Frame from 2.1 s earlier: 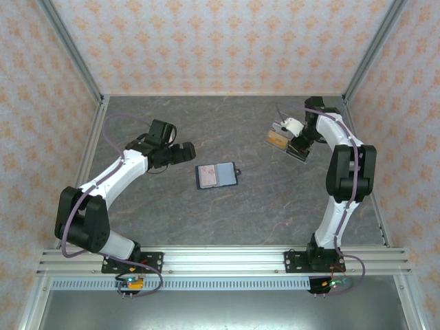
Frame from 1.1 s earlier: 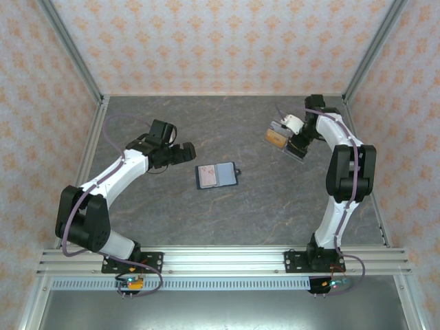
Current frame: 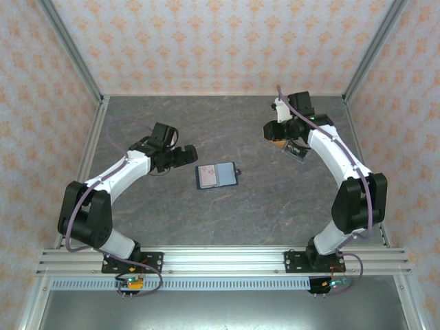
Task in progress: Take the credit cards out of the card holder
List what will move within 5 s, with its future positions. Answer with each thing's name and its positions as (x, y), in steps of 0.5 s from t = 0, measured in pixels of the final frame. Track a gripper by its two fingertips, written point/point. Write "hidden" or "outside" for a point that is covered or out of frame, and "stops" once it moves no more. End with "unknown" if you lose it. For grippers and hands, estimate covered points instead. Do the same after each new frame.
robot's left gripper: (171, 164)/(193, 157) (176, 169)/(196, 159) (179, 173)/(197, 164) (196, 174)/(204, 169) (202, 175)/(206, 173) (202, 175)/(206, 173) (200, 173)/(204, 171) (198, 176)/(203, 173) (200, 175)/(201, 175) stops
robot's right gripper: (265, 133)/(271, 132) (223, 157)/(231, 158) (212, 171)/(216, 172) stops

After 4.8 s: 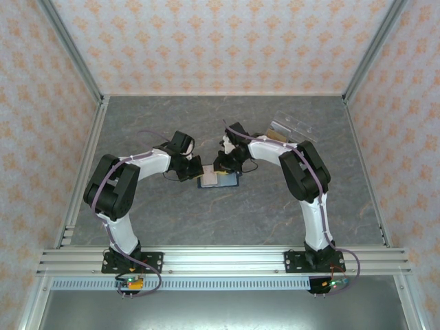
robot's right gripper: (214, 172)/(216, 172) (217, 171)/(217, 171) (221, 170)/(224, 171) (216, 179)/(220, 181) (217, 179)/(221, 181) (217, 178)/(219, 179) (216, 179)/(218, 180) (219, 178)/(219, 178) (223, 176)/(224, 177) (219, 176)/(222, 178) (218, 179)/(220, 180)

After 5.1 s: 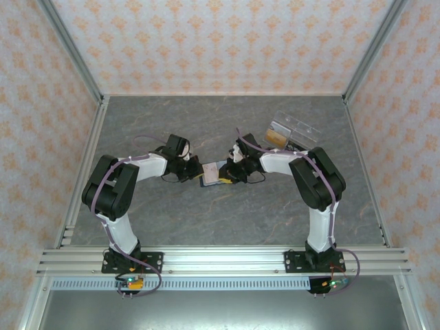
pale pink card: (211, 173) (211, 172) (211, 172) (214, 172) (216, 171) (217, 171) (220, 167) (232, 157) (248, 142) (264, 127) (274, 124)
robot's left gripper: (203, 173)/(203, 173) (202, 173)/(202, 173) (202, 172)/(202, 172) (202, 173)/(202, 173) (202, 173)/(202, 173) (202, 174)/(202, 174) (202, 174)/(202, 173) (192, 169)/(200, 165) (182, 163)/(197, 157) (163, 158)/(185, 150) (163, 161)/(185, 152)
robot's right gripper: (218, 179)/(220, 180) (216, 177)/(218, 178) (218, 178)/(218, 178) (224, 177)/(224, 177) (223, 173)/(227, 175) (221, 170)/(225, 172) (221, 172)/(221, 172) (233, 156)/(233, 156) (238, 147)/(238, 147) (275, 120)/(275, 120) (280, 124)/(280, 124)

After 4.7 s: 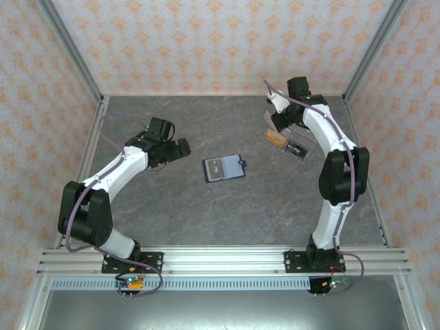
pale pink card: (271, 121) (276, 125) (279, 128) stops
robot's left gripper: (162, 159)/(185, 150) (164, 161)/(186, 154) (166, 160)/(188, 152) (167, 162)/(188, 154) (168, 162)/(189, 154) (166, 168)/(187, 159) (166, 170)/(187, 160) (172, 170)/(192, 159) (189, 170)/(201, 164) (205, 170)/(212, 166) (210, 168)/(215, 165)
robot's right gripper: (275, 122)/(276, 122) (282, 124)/(282, 124) (284, 127)/(284, 127) (282, 129)/(283, 128) (281, 126)/(286, 121) (257, 124)/(268, 122) (219, 164)/(231, 163) (221, 171)/(231, 171) (224, 171)/(232, 171) stops

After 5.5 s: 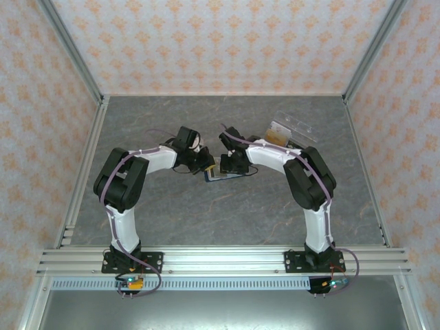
blue card holder: (225, 168) (219, 169) (212, 171) stops
robot's left gripper: (214, 165)/(214, 165) (204, 166)/(205, 166) (214, 166)/(223, 161) (202, 168)/(212, 162) (205, 168)/(211, 164) (209, 171)/(214, 167) (210, 170)/(214, 167) (212, 169)/(216, 167) (213, 168)/(215, 167) (213, 167)/(214, 167) (210, 169)/(210, 169)
robot's right gripper: (225, 171)/(232, 171) (224, 166)/(233, 167) (232, 162)/(241, 163) (227, 161)/(232, 162) (222, 172)/(227, 172) stops

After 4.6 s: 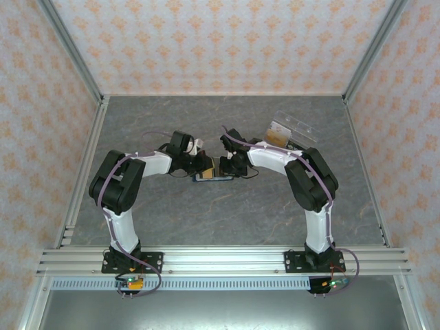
black card: (218, 168) (214, 168) (206, 163) (210, 153) (215, 142) (214, 143) (247, 133) (296, 124) (298, 138) (298, 139) (297, 141)
robot's left gripper: (214, 167)/(214, 167) (208, 169)/(208, 169) (202, 162)/(202, 162) (206, 148)/(206, 148) (209, 143)/(209, 143) (207, 145)/(207, 145) (173, 158)/(189, 148) (163, 162)/(183, 151) (165, 162)/(185, 152) (168, 165)/(188, 155) (169, 166)/(190, 156)
robot's right gripper: (223, 174)/(228, 175) (224, 174)/(228, 174) (220, 160)/(230, 163) (214, 139)/(224, 146) (214, 135)/(218, 142) (216, 141)/(216, 141) (249, 130)/(249, 130) (296, 121)/(296, 121) (298, 135)/(298, 135) (297, 139)/(297, 139) (297, 139)/(297, 139)

